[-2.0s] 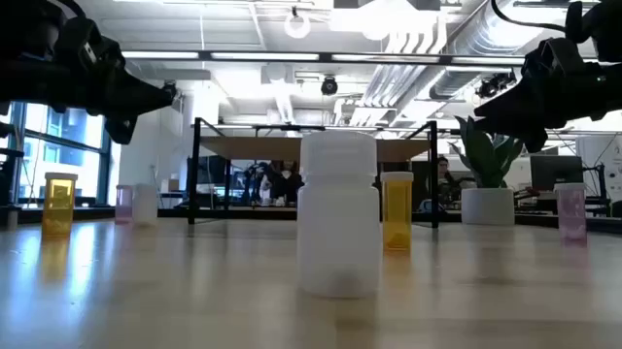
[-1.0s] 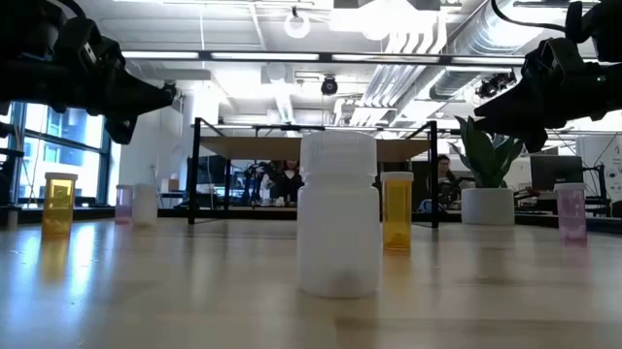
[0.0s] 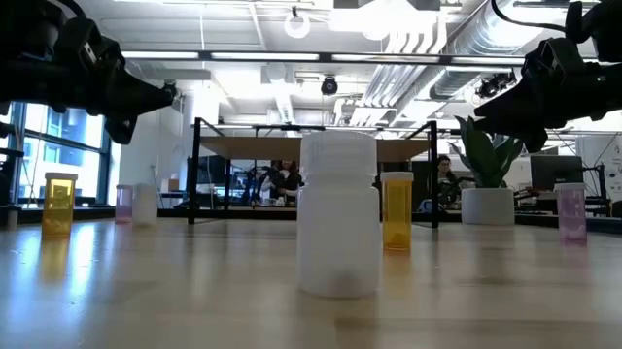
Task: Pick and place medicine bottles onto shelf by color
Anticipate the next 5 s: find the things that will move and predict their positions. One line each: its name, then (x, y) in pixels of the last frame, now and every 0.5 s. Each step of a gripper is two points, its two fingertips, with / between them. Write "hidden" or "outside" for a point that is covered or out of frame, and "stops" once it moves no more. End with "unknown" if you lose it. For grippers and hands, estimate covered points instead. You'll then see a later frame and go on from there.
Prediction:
robot's left gripper: (174, 101)/(173, 99) (175, 99)/(174, 97) (175, 98)/(174, 95) (175, 102)/(174, 93) (177, 91)/(174, 71) (174, 68)/(171, 52) (165, 101)/(164, 88) (150, 154)/(159, 145) (141, 177)/(155, 175) (136, 195)/(149, 196) (141, 196)/(149, 197)

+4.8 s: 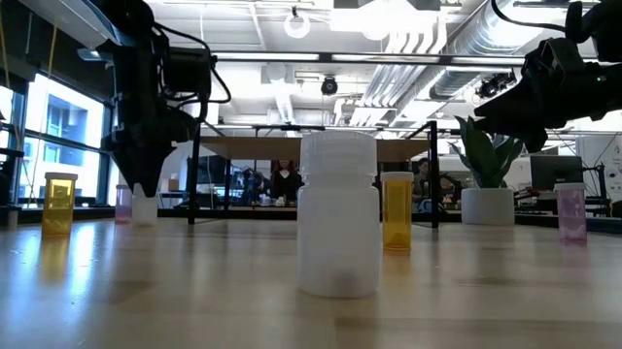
small white medicine bottle: (145, 205) (141, 203) (162, 160) (191, 107) (219, 54) (229, 83) (240, 112) (246, 127) (247, 130) stops
robot's left gripper: (140, 196)/(151, 197) (141, 197)/(147, 197) (151, 150)/(155, 148) (184, 95)/(188, 93) (214, 47)/(220, 45) (240, 58)/(247, 56) (236, 111)/(243, 109) (240, 124)/(248, 122) (238, 125)/(248, 123) (238, 129)/(248, 129) (237, 131)/(254, 129)

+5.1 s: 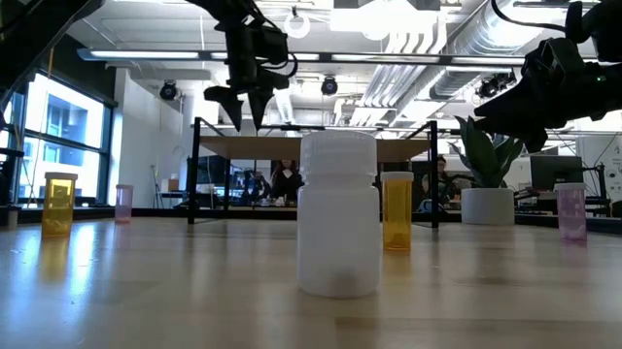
robot's left gripper: (237, 129)/(254, 127) (232, 104)/(248, 101) (239, 53)/(253, 45) (247, 73)/(262, 60) (260, 80)/(271, 56) (242, 52)/(248, 26) (238, 36)/(239, 6) (238, 27)/outside (235, 21)/outside stops
robot's right gripper: (473, 117)/(472, 128) (473, 117)/(472, 128) (473, 117)/(472, 128) (471, 106)/(469, 119) (479, 25)/(474, 43) (471, 16)/(468, 33) (461, 28)/(460, 46) (431, 55)/(429, 76) (409, 94)/(403, 110) (394, 159)/(392, 168) (388, 186)/(389, 190)

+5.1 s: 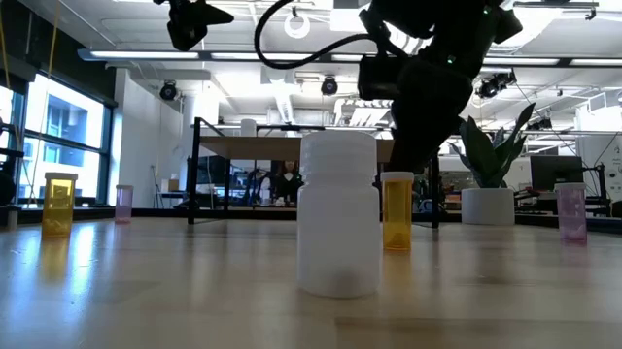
pale yellow pill bottle: hidden hidden (393, 190) (376, 118) (381, 90) (396, 97) (389, 122) (383, 135) stops
robot's left gripper: (234, 19)/outside (234, 19)/outside (234, 18)/outside (233, 15)/outside (234, 32)/(235, 6) (233, 41)/(237, 16) (233, 42)/(237, 17) (233, 42)/(237, 17) (232, 42)/(236, 17) (221, 63)/(228, 40) (171, 85)/(177, 62)
robot's right gripper: (388, 190)/(389, 193) (387, 190)/(388, 193) (383, 168)/(385, 172) (365, 87)/(370, 94) (381, 76)/(385, 79) (390, 83)/(394, 85) (384, 116)/(387, 117) (380, 129)/(382, 129) (379, 130)/(383, 130) (372, 113)/(376, 114) (367, 83)/(373, 84)

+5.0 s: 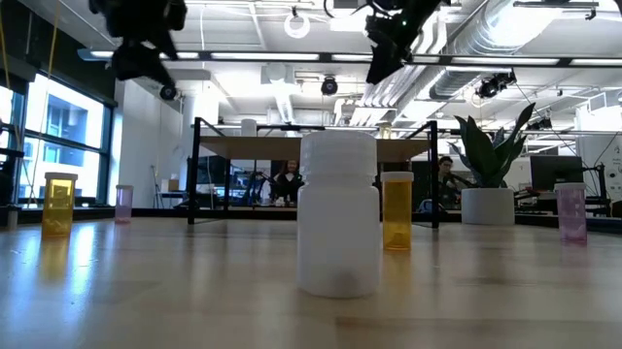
amber pill bottle with white cap: (59, 205) (59, 205) (59, 205) (59, 205) (59, 205) (60, 204) (62, 200) (108, 157) (210, 83) (241, 89) (271, 94)
robot's left gripper: (171, 85)/(177, 62) (108, 104)/(101, 83) (69, 139)/(55, 124) (74, 167)/(62, 159) (74, 186)/(66, 185) (76, 188)/(72, 188) (77, 184)/(74, 184) (128, 138)/(127, 132) (220, 66)/(224, 58) (242, 58)/(248, 55) (272, 73)/(278, 70)

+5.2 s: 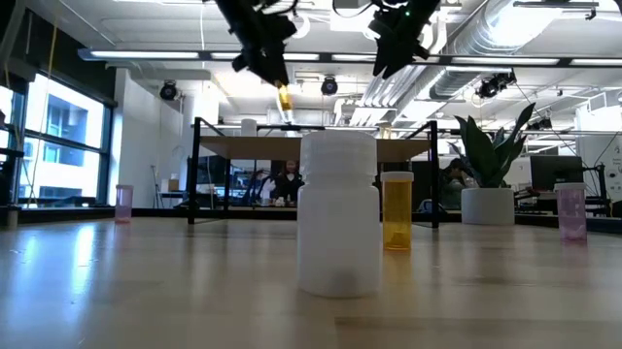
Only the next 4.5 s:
amber pill bottle with white cap: (284, 96) (290, 126) (290, 131) stops
robot's left gripper: (278, 88)/(284, 85) (285, 118)/(291, 117) (286, 123)/(291, 122) (285, 123)/(292, 121) (288, 121)/(295, 120) (289, 110)/(297, 108) (272, 72)/(279, 68) (246, 74)/(254, 68) (238, 79)/(247, 69) (241, 54)/(246, 40)
robot's right gripper: (374, 77)/(382, 80) (375, 77)/(383, 80) (375, 77)/(383, 80) (375, 77)/(383, 80) (375, 77)/(383, 80) (375, 77)/(383, 80) (386, 67)/(393, 71) (401, 63)/(406, 70) (444, 75)/(452, 85) (490, 81)/(505, 92)

